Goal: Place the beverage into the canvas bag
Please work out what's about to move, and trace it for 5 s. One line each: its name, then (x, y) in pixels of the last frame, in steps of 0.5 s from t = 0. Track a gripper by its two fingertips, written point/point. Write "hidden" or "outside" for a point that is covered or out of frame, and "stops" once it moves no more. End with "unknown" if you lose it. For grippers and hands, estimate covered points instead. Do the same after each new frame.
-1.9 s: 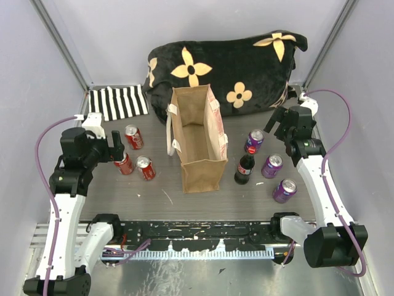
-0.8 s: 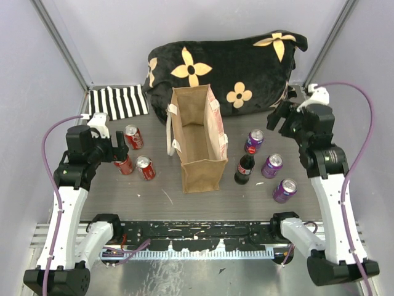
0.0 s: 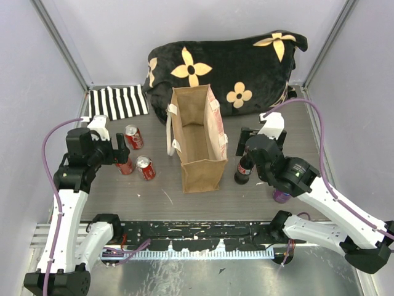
glass cola bottle: (245, 166) (245, 166) (245, 166) (245, 166) (247, 167) (245, 151) (239, 129) (227, 97) (212, 78) (196, 89) (188, 104)
robot's left gripper: (107, 149)/(129, 149) (108, 150)/(129, 151) (108, 151)/(130, 152) (108, 152)/(130, 153) (109, 153)/(130, 153) (113, 152)/(134, 152) (115, 150)/(136, 149) (117, 147)/(137, 147) (129, 130)/(146, 126) (155, 125)/(169, 119) (165, 128)/(180, 122)
robot's right gripper: (242, 140)/(265, 142) (242, 154)/(264, 156) (242, 156)/(261, 158) (242, 155)/(256, 157) (243, 156)/(255, 157) (240, 142)/(254, 142) (233, 112)/(248, 110) (222, 78)/(238, 76) (204, 57)/(219, 55) (187, 74)/(201, 71) (179, 90)/(191, 87)

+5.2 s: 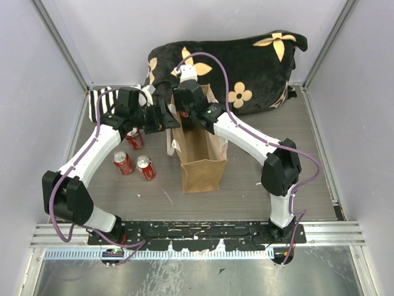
glass cola bottle: (187, 111) (187, 121) (187, 120) (186, 121) stops
robot's left gripper: (165, 129)/(180, 125) (163, 136)/(178, 133) (163, 136)/(178, 133) (163, 136)/(178, 133) (163, 136)/(178, 133) (163, 136)/(178, 133) (163, 137)/(178, 134) (164, 135)/(179, 134) (152, 129)/(169, 133) (146, 144)/(163, 148) (150, 147)/(166, 152)
robot's right gripper: (178, 99)/(190, 96) (182, 110)/(193, 107) (182, 106)/(193, 104) (181, 108)/(191, 106) (178, 108)/(188, 105) (176, 108)/(188, 105) (173, 104)/(189, 101) (176, 93)/(195, 90) (242, 70)/(263, 74) (254, 120)/(273, 122) (248, 134)/(267, 137)

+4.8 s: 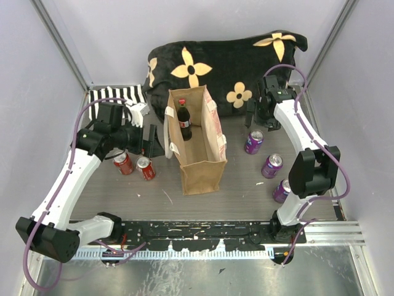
purple soda can: (254, 141) (254, 141) (254, 141) (255, 137) (254, 140) (254, 141) (254, 141) (254, 139) (255, 137) (238, 95) (202, 96)
robot's left gripper: (148, 147)/(165, 152) (153, 147)/(168, 151) (157, 145)/(172, 149) (159, 142)/(174, 146) stops
robot's right gripper: (249, 128)/(268, 130) (248, 139)/(266, 141) (249, 139)/(264, 141) (250, 128)/(265, 130) (249, 140)/(264, 142) (249, 139)/(264, 142) (248, 137)/(264, 140) (246, 140)/(263, 142) (247, 139)/(262, 141) (237, 94)/(254, 96) (195, 97)/(213, 96)

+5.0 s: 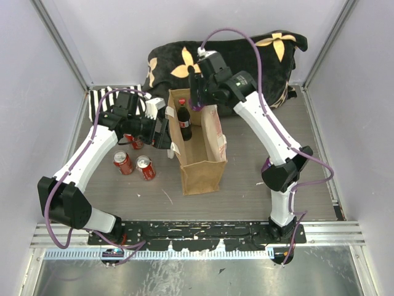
purple soda can: (198, 99) (197, 116) (198, 124) (199, 129) (199, 132) stops
robot's left gripper: (160, 141)/(174, 147) (160, 141)/(174, 147) (159, 140)/(173, 146) (158, 140)/(172, 146) (158, 140)/(172, 146) (158, 140)/(172, 146) (158, 140)/(172, 146) (158, 141)/(171, 147) (157, 140)/(170, 148) (153, 141)/(167, 150) (149, 143)/(163, 151)
robot's right gripper: (194, 101)/(211, 99) (192, 119)/(208, 117) (193, 127)/(208, 124) (194, 131)/(209, 128) (194, 135)/(208, 132) (193, 135)/(208, 132) (193, 135)/(210, 132) (191, 132)/(209, 128) (190, 128)/(209, 124) (188, 117)/(209, 113) (209, 95)/(232, 95)

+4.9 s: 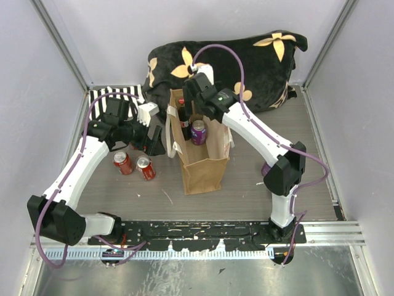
purple soda can: (272, 166) (272, 166) (272, 166) (272, 163) (264, 149) (226, 97) (195, 106) (195, 124) (192, 134) (189, 140) (188, 142)
robot's right gripper: (193, 107)/(215, 104) (265, 113)/(288, 119) (265, 153)/(286, 161) (265, 161)/(283, 169) (268, 143)/(283, 151) (234, 75)/(251, 81) (193, 98)/(211, 98) (190, 123)/(207, 121) (185, 132)/(201, 130) (184, 139)/(199, 136) (183, 142)/(197, 139)

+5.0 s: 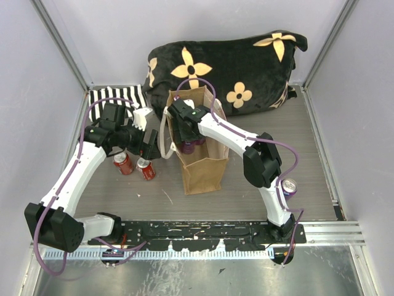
purple soda can: (284, 191) (284, 191) (284, 191) (284, 191) (284, 191) (284, 191) (284, 191) (284, 191) (284, 191) (287, 176) (290, 138)
robot's left gripper: (145, 147)/(160, 155) (145, 147)/(161, 155) (147, 148)/(162, 156) (147, 148)/(162, 156) (148, 147)/(162, 156) (146, 140)/(161, 151) (140, 138)/(157, 147) (142, 137)/(157, 147) stops
robot's right gripper: (183, 142)/(197, 139) (181, 141)/(198, 138) (181, 140)/(200, 137) (178, 131)/(197, 127) (188, 102)/(211, 100) (253, 122)/(276, 129) (280, 155)/(301, 170) (275, 172)/(294, 188) (280, 181)/(298, 197) (281, 182)/(294, 194) (281, 103)/(295, 115)

